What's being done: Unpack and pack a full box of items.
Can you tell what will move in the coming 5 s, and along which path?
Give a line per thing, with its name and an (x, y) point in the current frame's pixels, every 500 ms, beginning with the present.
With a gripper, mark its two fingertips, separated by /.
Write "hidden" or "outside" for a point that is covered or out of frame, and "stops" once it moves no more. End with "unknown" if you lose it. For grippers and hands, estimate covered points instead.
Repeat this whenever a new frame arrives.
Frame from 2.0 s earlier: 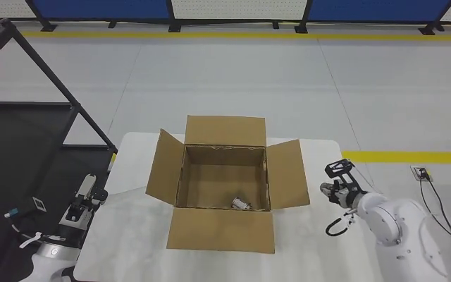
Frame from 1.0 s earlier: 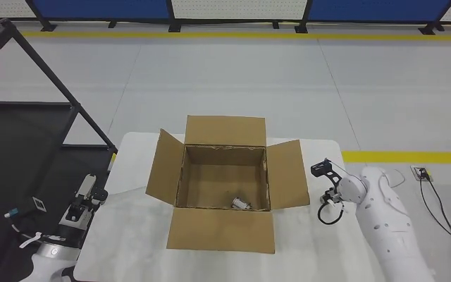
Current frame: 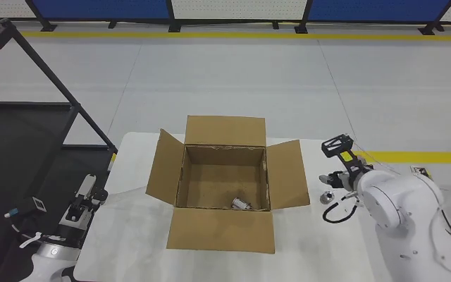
flanged metal bushing: (241, 204) (241, 204) (241, 204) (241, 204) (241, 204) (241, 204) (241, 204) (241, 204) (240, 201) (235, 188) (229, 171)
right gripper: (319, 178)/(358, 158) (266, 180)/(292, 146) (227, 183)/(242, 152) (222, 192)/(242, 170) (224, 199)/(247, 179) (229, 204)/(251, 186) (234, 207)/(252, 193) (236, 207)/(247, 198) (235, 203)/(246, 195) (230, 191)/(240, 182) (223, 174)/(234, 166)

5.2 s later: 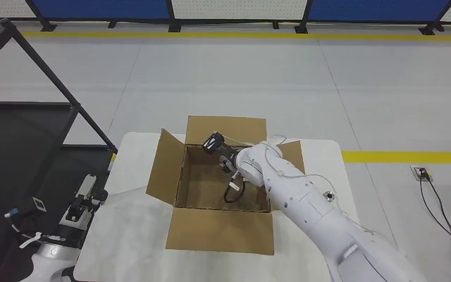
flanged metal bushing: (227, 165) (284, 188) (336, 223) (355, 245) (355, 245) (355, 245) (350, 241) (325, 219) (317, 212) stops
right gripper: (221, 167)/(233, 159) (275, 190)/(292, 182) (324, 224)/(344, 216) (341, 244)/(360, 238) (341, 244)/(360, 238) (341, 244)/(360, 238) (336, 239)/(355, 233) (315, 219)/(333, 213) (309, 213)/(326, 206) (309, 214)/(327, 207) (314, 220)/(335, 208)

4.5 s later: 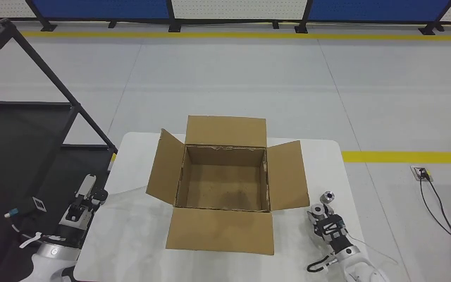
flanged metal bushing: (317, 213) (318, 215) (318, 216) (319, 218) (319, 218) (319, 218) (319, 218) (319, 218) (319, 218) (319, 214) (319, 193)
right gripper: (309, 214)/(327, 207) (314, 220)/(335, 208) (320, 226)/(343, 210) (326, 233)/(352, 211) (311, 206)/(319, 191) (307, 202)/(312, 192) (301, 195)/(308, 190) (301, 200)/(311, 193) (318, 216)/(340, 201) (309, 219)/(336, 205) (311, 195)/(335, 184)

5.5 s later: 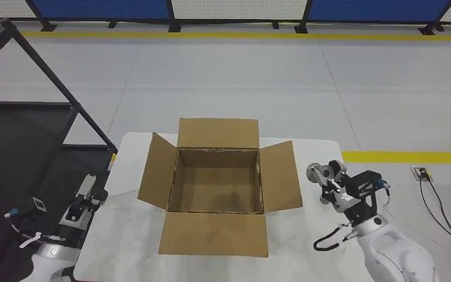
flanged metal bushing: (319, 173) (232, 173) hidden hidden hidden hidden hidden hidden (218, 180) stops
right gripper: (314, 171)/(333, 164) (225, 178)/(237, 165) (205, 183)/(216, 171) (208, 184)/(220, 172) (205, 184)/(222, 168) (197, 184)/(222, 158) (198, 186)/(224, 155) (250, 182)/(273, 167) (331, 178)/(346, 188) (323, 197)/(337, 196) (322, 191)/(335, 184)

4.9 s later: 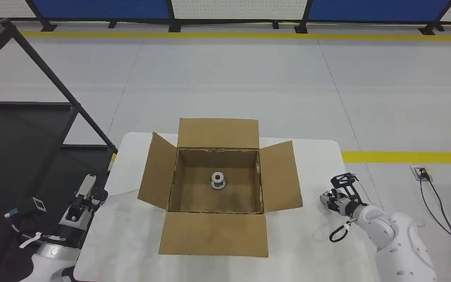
small metal cylinder: (327, 197) (329, 159) (249, 179) (233, 180) (237, 178) (236, 178) (236, 178) hidden (232, 173) stops
left gripper: (92, 176)/(103, 192) (92, 176)/(103, 192) (92, 176)/(103, 192) (92, 176)/(103, 192) (92, 176)/(103, 192) (92, 176)/(103, 192) (92, 176)/(103, 192) (92, 176)/(103, 192) (92, 176)/(103, 192) (93, 175)/(104, 191) (124, 176)/(122, 188)
right gripper: (322, 198)/(333, 192) (324, 161)/(341, 154) (242, 185)/(255, 170) (228, 184)/(239, 173) (232, 183)/(242, 173) (231, 184)/(242, 173) (228, 183)/(244, 170) (225, 183)/(245, 166) (230, 219)/(254, 180) (231, 219)/(255, 179) (251, 209)/(271, 178)

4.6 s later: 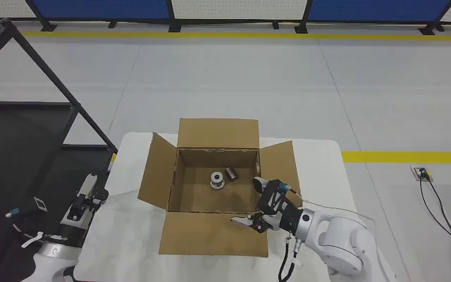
left gripper: (94, 175)/(104, 191) (131, 176)/(127, 187) (169, 178)/(149, 183) (196, 178)/(170, 181) (203, 178)/(178, 182) (202, 178)/(177, 183) (200, 179)/(176, 184) (197, 177)/(173, 183) (173, 167)/(158, 179) (149, 162)/(146, 179) (149, 173)/(147, 190)
right gripper: (231, 219)/(255, 178) (256, 206)/(275, 177) (281, 193)/(294, 177) (280, 190)/(286, 173) (260, 195)/(263, 174) (239, 201)/(244, 179) (224, 205)/(232, 183) (221, 203)/(233, 182) (233, 194)/(241, 170) (242, 177)/(250, 158) (242, 156)/(254, 147)

